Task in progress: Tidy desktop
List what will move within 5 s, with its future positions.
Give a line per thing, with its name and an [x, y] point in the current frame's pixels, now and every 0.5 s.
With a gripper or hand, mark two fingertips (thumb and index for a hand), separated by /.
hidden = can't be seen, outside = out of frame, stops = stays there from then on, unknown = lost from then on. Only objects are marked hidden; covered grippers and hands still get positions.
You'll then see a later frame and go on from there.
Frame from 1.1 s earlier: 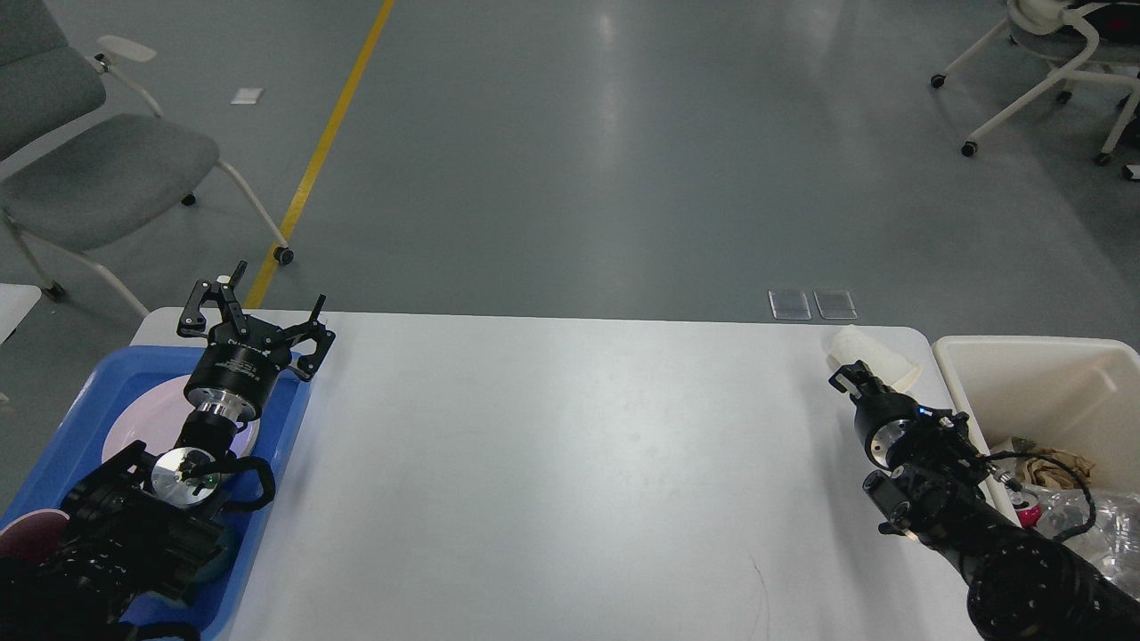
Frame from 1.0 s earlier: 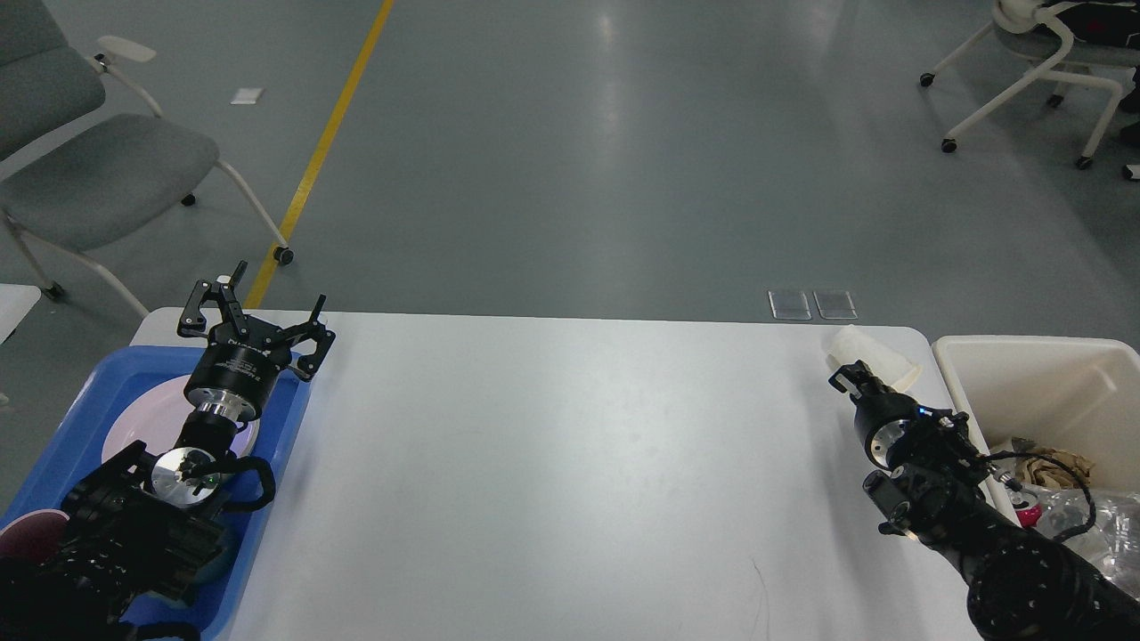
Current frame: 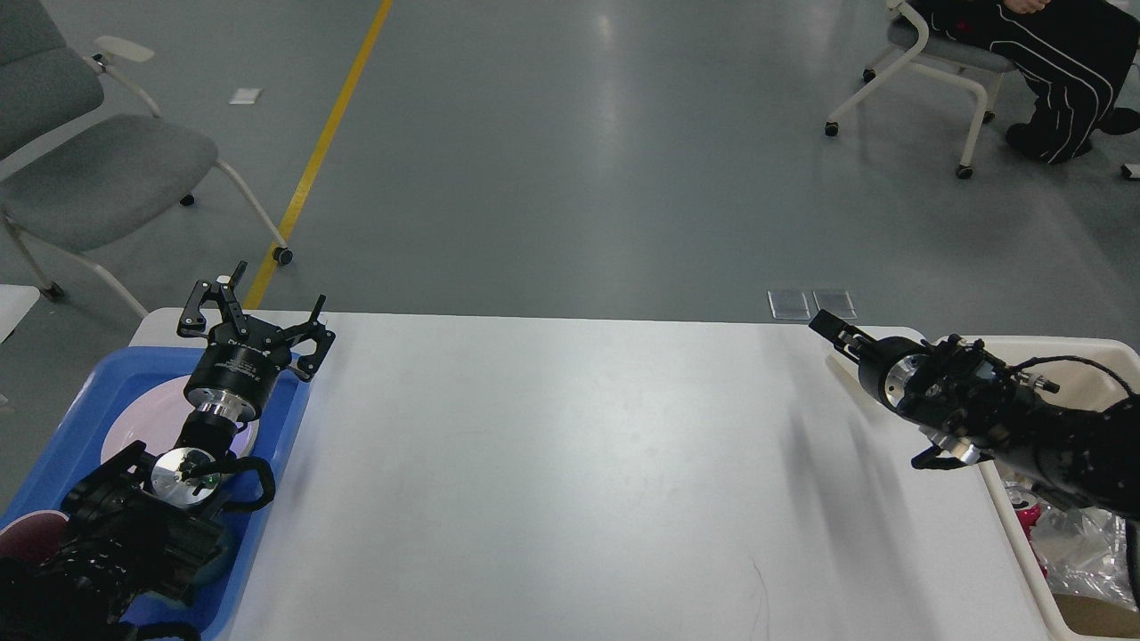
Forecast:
grey wheeled chair with white legs: [948, 39] [938, 36] [931, 33] [928, 31] [926, 32] [925, 31] [912, 29] [867, 22] [825, 17] [784, 12] [756, 7]
robot's right gripper: [820, 317]/[869, 351] [735, 385]/[791, 423] [703, 335]/[772, 360] [672, 282]/[754, 290] [647, 265]/[729, 272] [650, 277]/[731, 284] [649, 282]/[730, 289] [681, 280]/[760, 295] [685, 275]/[764, 291] [703, 243]/[776, 266] [715, 214]/[777, 249]

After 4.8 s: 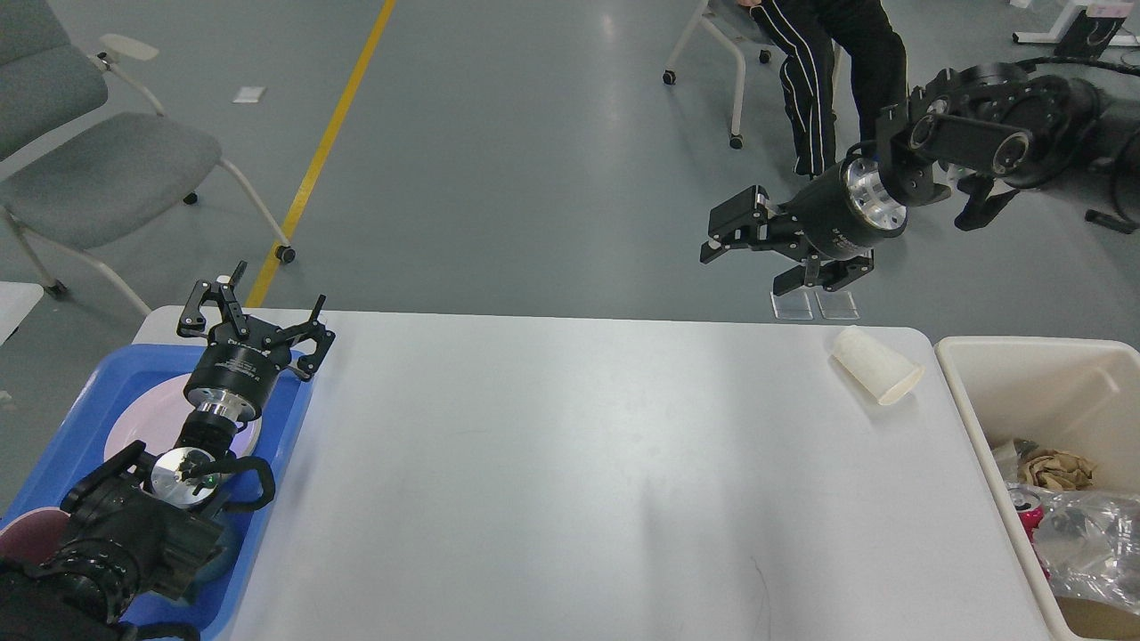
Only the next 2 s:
grey wheeled chair with white legs: [759, 7] [753, 7] [753, 24] [768, 67] [784, 101]
human hand on the left: outside [720, 36]/[711, 44] [726, 54]/[717, 65] [749, 101]/[740, 113] [769, 139]/[759, 151]
human hand on the right: outside [819, 9]/[814, 18] [829, 22]/[824, 33] [863, 56]/[857, 67] [889, 84]/[882, 96]
robot's right gripper: [696, 262]/[762, 291] [741, 183]/[796, 225] [862, 47]/[864, 123] [921, 127]/[888, 197] [1016, 149]/[944, 200]

